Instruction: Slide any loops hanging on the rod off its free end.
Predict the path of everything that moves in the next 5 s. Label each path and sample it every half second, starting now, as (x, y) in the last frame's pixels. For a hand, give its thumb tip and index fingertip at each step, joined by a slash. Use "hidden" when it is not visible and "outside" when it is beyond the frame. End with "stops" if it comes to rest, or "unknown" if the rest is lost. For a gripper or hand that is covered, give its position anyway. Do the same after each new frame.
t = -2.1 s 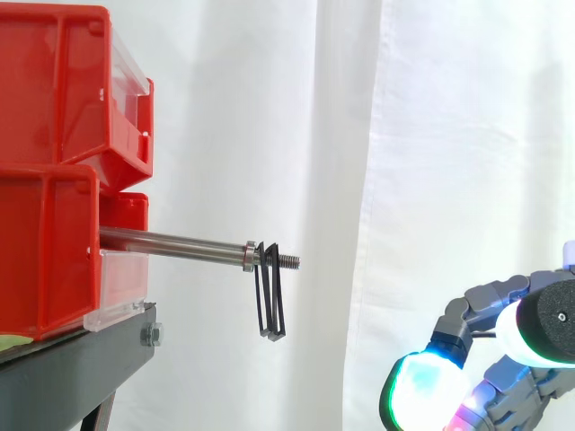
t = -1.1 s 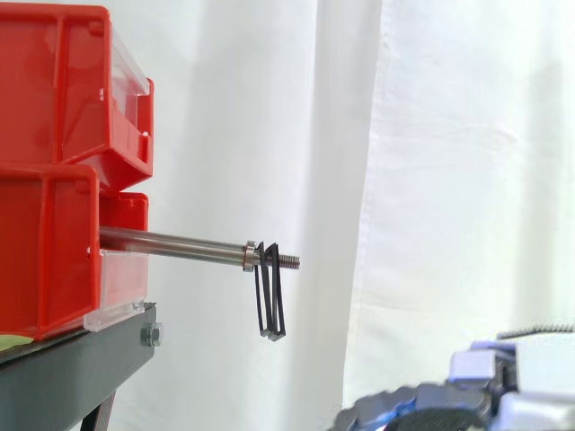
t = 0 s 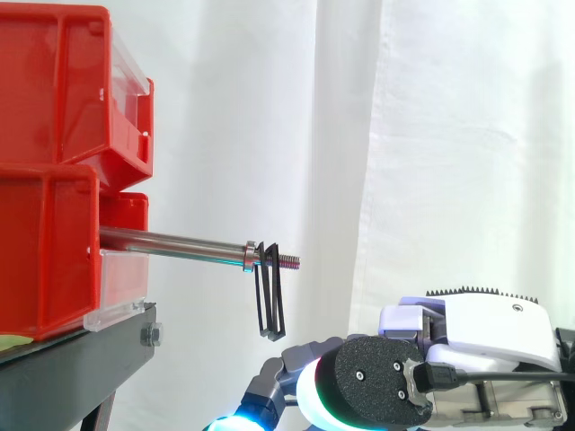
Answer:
black rubber loop: (263, 289) (263, 289) (263, 289) (263, 289) (263, 289) (264, 289) (265, 289) (268, 288) (269, 289) (269, 288) (271, 279)
black rubber loop: (275, 292) (275, 292) (275, 292) (275, 292) (275, 292) (275, 292) (276, 291) (276, 291) (277, 292) (277, 291) (280, 281)
robot hand with glowing fingertips: (304, 396)/(226, 429) (311, 381)/(231, 429) (311, 352)/(234, 410) (302, 317)/(230, 375) (297, 312)/(224, 364) (291, 301)/(216, 351) (292, 298)/(221, 344) (294, 307)/(233, 344) (294, 310)/(239, 343) (291, 311)/(246, 344) (286, 304)/(259, 333)

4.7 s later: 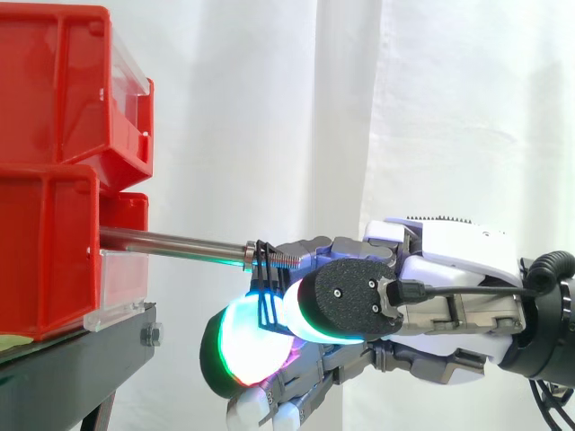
black rubber loop: (270, 286) (272, 274) (276, 290) (290, 317) (306, 324) (331, 344) (366, 322) (395, 302) (412, 305) (427, 310) (421, 301)
black rubber loop: (279, 288) (280, 276) (284, 292) (296, 319) (313, 326) (339, 344) (374, 322) (402, 303) (417, 305) (431, 308) (425, 296)
steel rod with threaded end: (199, 251) (199, 251) (199, 251) (200, 260) (202, 268) (203, 262) stops
robot hand with glowing fingertips: (288, 312)/(255, 344) (285, 298)/(261, 326) (292, 317)/(269, 345) (313, 348)/(291, 375) (331, 346)/(311, 374) (358, 362)/(340, 389) (391, 338)/(374, 370) (417, 316)/(401, 351) (429, 322)/(408, 350) (442, 328)/(416, 350) (447, 304)/(423, 333)

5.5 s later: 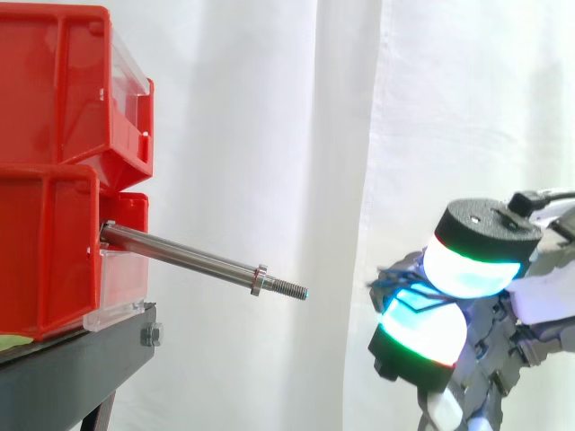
black rubber loop: (414, 292) (428, 251) (442, 248) (457, 253) (454, 256) (443, 250) (466, 229) (495, 203) (519, 190) (523, 189) (527, 188)
black rubber loop: (419, 285) (433, 249) (445, 244) (458, 248) (456, 251) (446, 245) (468, 224) (497, 198) (522, 186) (526, 185) (530, 185)
robot hand with glowing fingertips: (451, 281)/(431, 316) (462, 257)/(438, 288) (473, 259)/(442, 285) (483, 267)/(445, 287) (483, 264)/(446, 286) (479, 250)/(449, 277) (499, 232)/(469, 259) (526, 209)/(494, 236) (541, 206)/(503, 231) (544, 209)/(504, 231) (548, 210)/(506, 230)

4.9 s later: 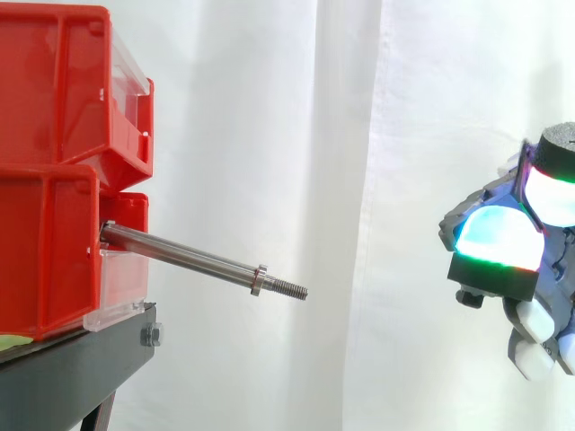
black rubber loop: (526, 188) (528, 190) (529, 193) (549, 187) (555, 183) (556, 181) (559, 178) (563, 175) (562, 178) (562, 181) (566, 177)
black rubber loop: (529, 185) (531, 186) (534, 188) (556, 176) (559, 176) (562, 173) (566, 169) (570, 166) (570, 168) (570, 172) hidden
robot hand with glowing fingertips: (546, 211)/(504, 231) (553, 204)/(516, 226) (561, 198)/(527, 221) (573, 186)/(541, 209) (573, 181)/(547, 207) (573, 178)/(551, 204) (573, 173)/(555, 200) (573, 169)/(559, 196) (573, 165)/(560, 195) stops

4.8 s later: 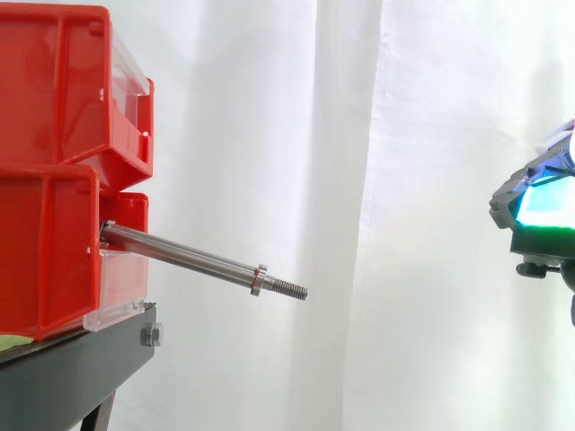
black rubber loop: (563, 179) (564, 177) (558, 178) (557, 178) (558, 176) (564, 164) (563, 156) (560, 150) (558, 147) (556, 149) (553, 150)
black rubber loop: (571, 171) hidden (571, 169) (570, 171) (570, 171) (571, 164) (571, 153) (571, 142) stops
robot hand with glowing fingertips: (573, 161)/(562, 196) (573, 160)/(561, 196) (573, 160)/(558, 197) (573, 164)/(555, 198) (573, 164)/(559, 196) (573, 154)/(565, 185) (573, 142)/(569, 174) (573, 132)/(573, 163) (573, 126)/(573, 157) (573, 128)/(572, 159) (573, 129)/(569, 160)

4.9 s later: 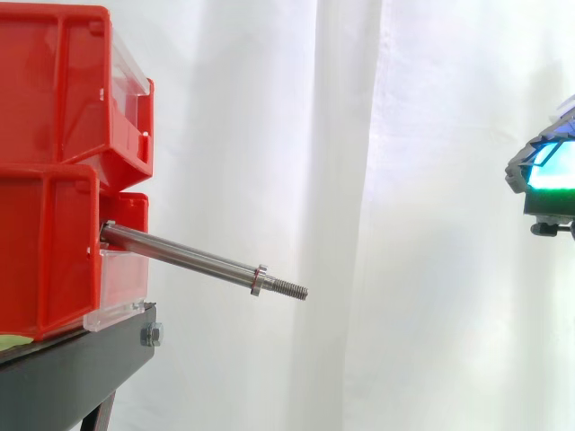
robot hand with glowing fingertips: (573, 129)/(569, 160) (573, 130)/(568, 160) (573, 129)/(568, 159) (573, 124)/(571, 156) (573, 122)/(573, 155) (573, 120)/(573, 153) (573, 119)/(573, 151) (566, 116)/(573, 149) (560, 121)/(573, 153) (568, 116)/(573, 151) (570, 118)/(573, 154)

